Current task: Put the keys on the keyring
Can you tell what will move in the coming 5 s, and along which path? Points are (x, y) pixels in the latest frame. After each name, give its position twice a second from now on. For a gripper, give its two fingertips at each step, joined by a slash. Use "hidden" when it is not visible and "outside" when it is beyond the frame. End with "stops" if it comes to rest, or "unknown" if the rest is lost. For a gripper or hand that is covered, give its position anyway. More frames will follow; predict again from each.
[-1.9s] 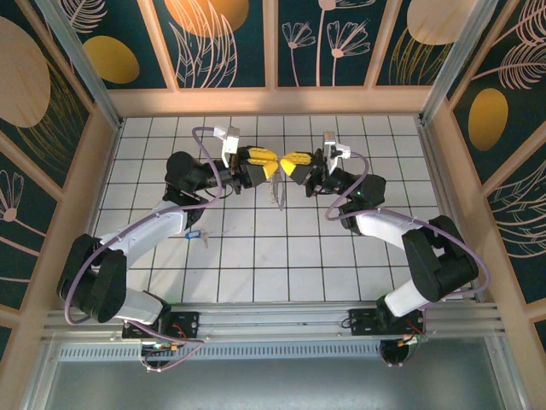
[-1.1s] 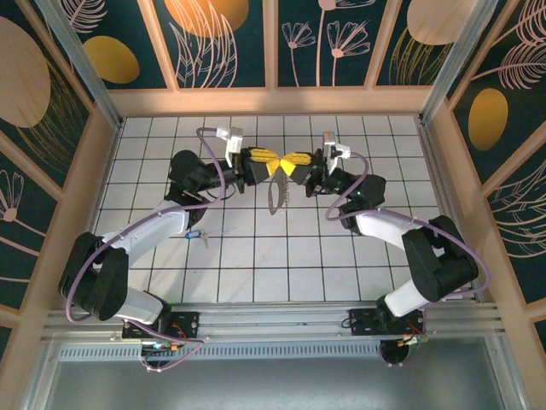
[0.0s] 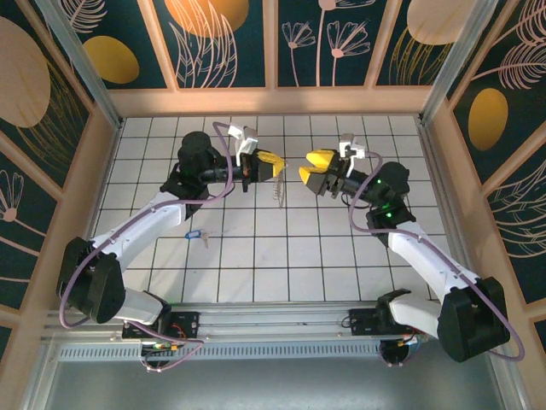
large metal keyring: (280, 185) (281, 194) (286, 201) (287, 200) (290, 195) (294, 188) (289, 186) (282, 185) (281, 189) (276, 188) (275, 189)
robot's left gripper: (283, 163)/(283, 163) (285, 174)/(285, 174) (288, 179)/(288, 179) (288, 177)/(288, 177) (284, 163)/(289, 179) (273, 150)/(281, 165) (273, 158)/(278, 173) (270, 156)/(272, 172) (273, 159)/(274, 172) stops
robot's right gripper: (301, 168)/(308, 156) (297, 184)/(300, 172) (293, 181)/(294, 171) (290, 177)/(290, 177) (293, 171)/(293, 171) (303, 163)/(303, 163) (293, 165)/(293, 165) (289, 164)/(289, 164) (286, 164)/(286, 164) (282, 164)/(282, 164) (281, 165)/(281, 165)

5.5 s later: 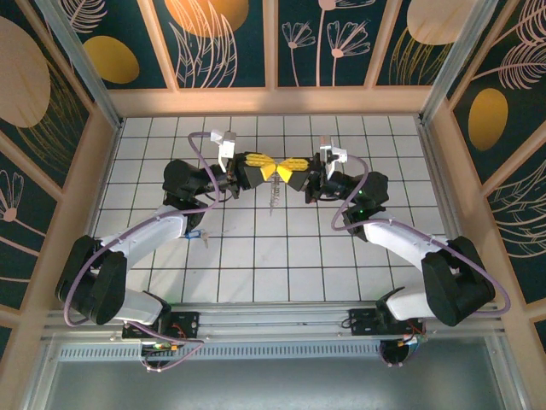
large metal keyring: (275, 190) (276, 183) (278, 176) (280, 203) (278, 197) (279, 198) (279, 199) (272, 193) (251, 170) (228, 147) (218, 141)
robot's left gripper: (275, 163)/(275, 165) (277, 163)/(277, 163) (278, 153)/(278, 153) (276, 176)/(276, 176) (277, 178)/(277, 178) (278, 178)/(278, 178) (278, 180)/(278, 180) (270, 163)/(270, 163) (245, 143)/(245, 143) (220, 118)/(220, 118) (209, 114)/(209, 114)
robot's right gripper: (280, 167)/(280, 167) (294, 167)/(298, 152) (308, 175)/(319, 166) (312, 181)/(329, 178) (314, 190)/(330, 188) (315, 193)/(331, 190) (314, 193)/(329, 191) (298, 205)/(312, 201) (242, 213)/(255, 206) (209, 225)/(218, 217) (204, 234)/(211, 226)

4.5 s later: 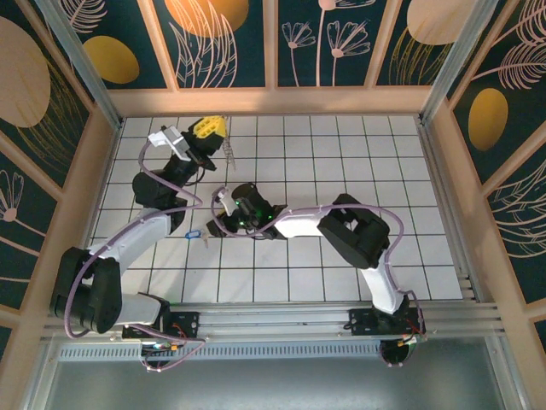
large metal keyring: (228, 147) (218, 141) (219, 139) (219, 142) (218, 143) (217, 144) (217, 144) (228, 154) (248, 177) (266, 192) (278, 196)
key with blue tag: (197, 237) (197, 237) (197, 237) (197, 237) (202, 236) (209, 236) (215, 236) (252, 214) (284, 192) (298, 185) (302, 186)
robot's left gripper: (221, 118)/(221, 118) (209, 114)/(209, 114) (207, 113)/(207, 113) (207, 113)/(207, 113) (206, 113)/(206, 113) (206, 113)/(206, 113) (207, 116)/(207, 116) (217, 126)/(217, 126) (240, 149)/(240, 149) (260, 171)/(260, 171) (284, 178)/(284, 178)
robot's right gripper: (209, 225)/(218, 217) (204, 234)/(211, 226) (197, 233)/(204, 226) (198, 234)/(204, 227) (200, 233)/(205, 228) (204, 234)/(204, 234) (220, 229)/(220, 229) (258, 210)/(258, 210) (291, 184)/(291, 184) (312, 172)/(312, 172) (314, 179)/(314, 179)

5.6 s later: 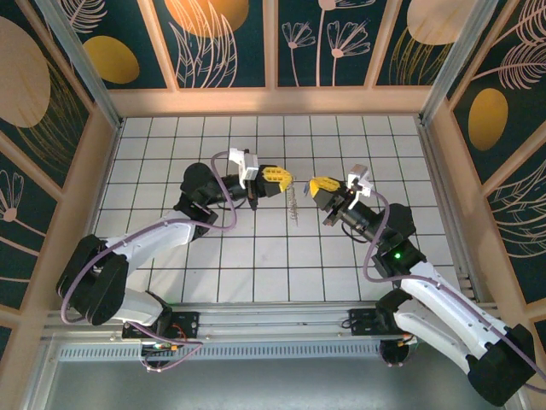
large metal keyring: (293, 202) (296, 202) (293, 199) (297, 201) (296, 200) (297, 201) (296, 198) (292, 204) (295, 201) (299, 199) (304, 195)
robot's left gripper: (291, 177)/(291, 177) (296, 178)/(296, 178) (297, 178)/(297, 178) (298, 179)/(298, 179) (297, 178)/(297, 178) (296, 177)/(296, 177) (297, 178)/(297, 178) (297, 179)/(297, 179) (296, 177)/(296, 177) (300, 177)/(300, 177) (306, 173)/(306, 173)
robot's right gripper: (313, 181)/(313, 181) (309, 181)/(309, 181) (306, 182)/(306, 182) (305, 181)/(305, 181) (308, 179)/(308, 179) (305, 183)/(305, 183) (307, 184)/(307, 184) (304, 189)/(305, 186) (310, 189)/(314, 182) (313, 188)/(318, 177) (313, 184)/(317, 172)

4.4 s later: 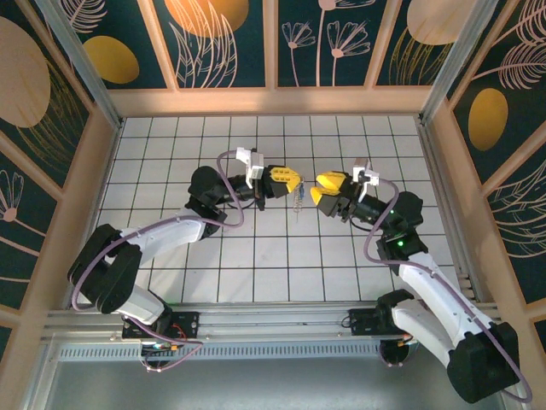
large metal keyring: (298, 200) (303, 196) (305, 194) (305, 194) (305, 194) (305, 191) (305, 175) (299, 176) (296, 178) stops
key with blue tag: (301, 190) (306, 187) (308, 186) (307, 186) (307, 184) (308, 183) (310, 169) (304, 168) (302, 168) (299, 169) (297, 169)
robot's left gripper: (299, 178)/(299, 178) (305, 172)/(305, 172) (307, 169)/(307, 169) (307, 169)/(307, 169) (308, 170)/(308, 170) (308, 165)/(308, 169) (281, 140)/(285, 149) (285, 140)/(287, 150) (288, 149)/(289, 157) (291, 152)/(290, 160) (294, 157)/(294, 162)
robot's right gripper: (313, 189)/(318, 178) (312, 184)/(317, 173) (312, 181)/(316, 171) (312, 178)/(315, 168) (311, 173)/(313, 168) (312, 170)/(312, 170) (311, 156)/(311, 156) (303, 153)/(303, 153) (302, 155)/(302, 155) (299, 157)/(299, 157) (298, 158)/(298, 158)

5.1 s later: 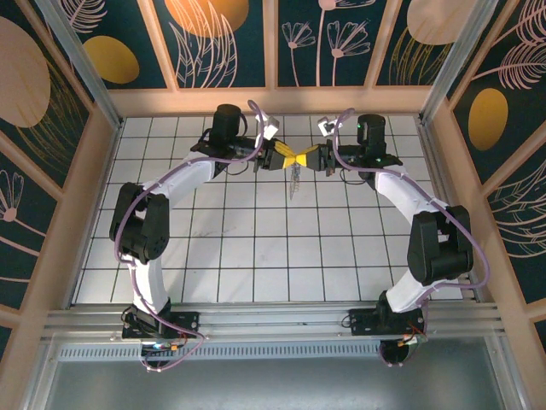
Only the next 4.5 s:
large metal keyring: (294, 179) (294, 177) (294, 177) (292, 180) (293, 183) (295, 181) (295, 180) (291, 180) (280, 178) (280, 178)
robot's right gripper: (297, 158)/(297, 158) (301, 157)/(302, 154) (312, 167)/(319, 162) (303, 171)/(313, 165) (298, 170)/(308, 164) (298, 173)/(309, 166) (297, 170)/(307, 164) (297, 169)/(297, 169) (291, 172)/(291, 172) (285, 173)/(286, 172)

